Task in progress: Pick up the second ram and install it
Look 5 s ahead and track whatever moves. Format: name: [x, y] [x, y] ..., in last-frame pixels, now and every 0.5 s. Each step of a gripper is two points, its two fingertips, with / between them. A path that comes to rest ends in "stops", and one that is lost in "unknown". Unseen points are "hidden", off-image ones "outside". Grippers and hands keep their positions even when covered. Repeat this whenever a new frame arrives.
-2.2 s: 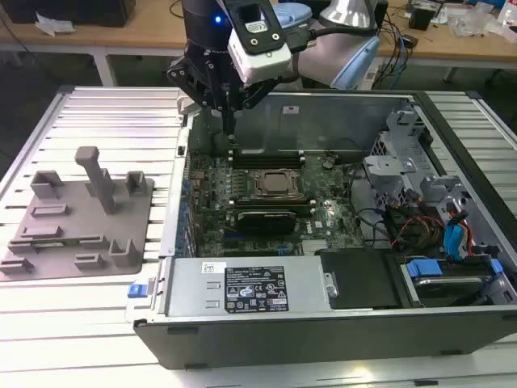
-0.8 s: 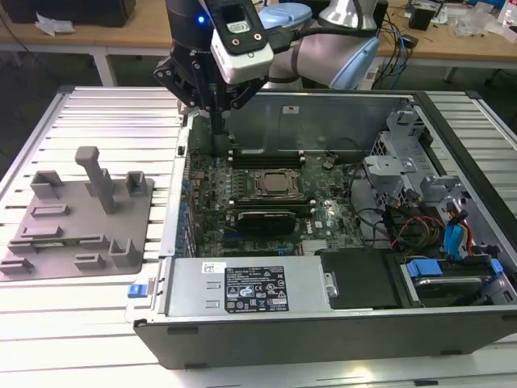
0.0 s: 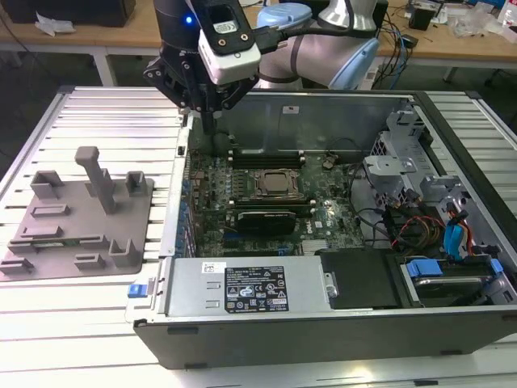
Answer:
gripper: [210, 145]/[210, 145] [206, 145]/[206, 145] [201, 145]/[201, 145] [194, 145]/[194, 145] [190, 145]/[190, 145] [187, 145]/[187, 145] [184, 145]/[184, 145] [174, 146]/[174, 146] [165, 146]/[165, 146] [154, 147]/[154, 147] [137, 148]/[137, 148]

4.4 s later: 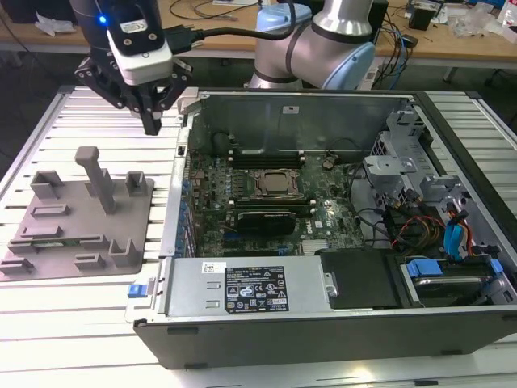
gripper: [156, 147]/[156, 147] [142, 147]/[142, 147] [125, 148]/[125, 148] [116, 148]/[116, 148] [104, 149]/[104, 149] [87, 152]/[87, 152] [66, 158]/[66, 158] [58, 164]/[58, 164] [53, 175]/[53, 175] [51, 187]/[51, 187] [51, 193]/[51, 193]

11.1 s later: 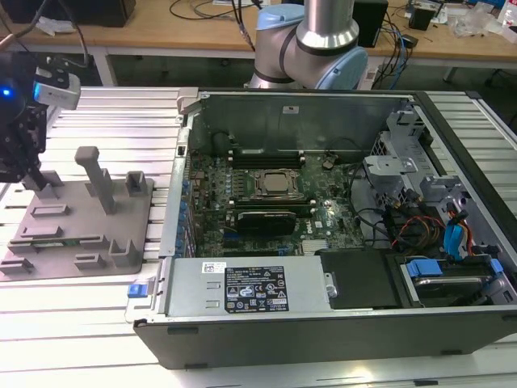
gripper: [47, 200]/[47, 200] [48, 203]/[48, 203] [48, 204]/[48, 204] [47, 208]/[47, 208] [46, 214]/[46, 214] [48, 220]/[48, 220] [47, 227]/[47, 227] [50, 235]/[50, 235] [53, 241]/[53, 241] stops

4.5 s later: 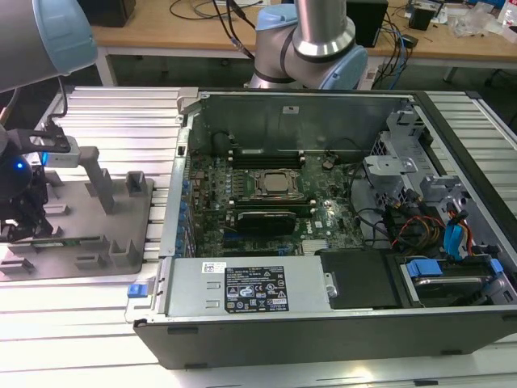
gripper: [54, 243]/[54, 243] [54, 243]/[54, 243] [56, 239]/[53, 249] [56, 242]/[54, 252] [57, 245]/[55, 255] [57, 244]/[55, 254] stops

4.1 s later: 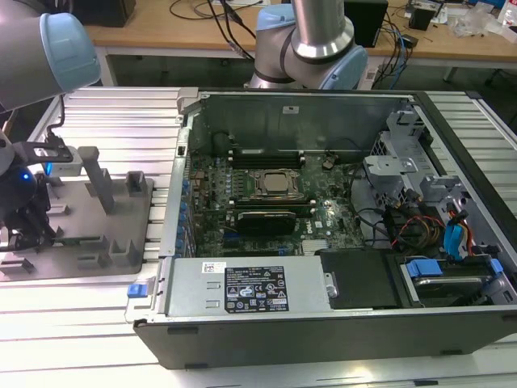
green RAM stick: [57, 242] [57, 242] [57, 242] [57, 242] [57, 242] [56, 242] [55, 241] [53, 240] [47, 232] [43, 224] [39, 218]
gripper: [57, 248]/[56, 253] [57, 248]/[56, 253] [56, 250]/[56, 250] [57, 250]/[57, 250] [57, 250]/[57, 250] [56, 250]/[56, 250] [56, 250]/[56, 250] [55, 248]/[55, 248] [47, 239]/[47, 239] [42, 233]/[42, 233] [38, 227]/[38, 227]

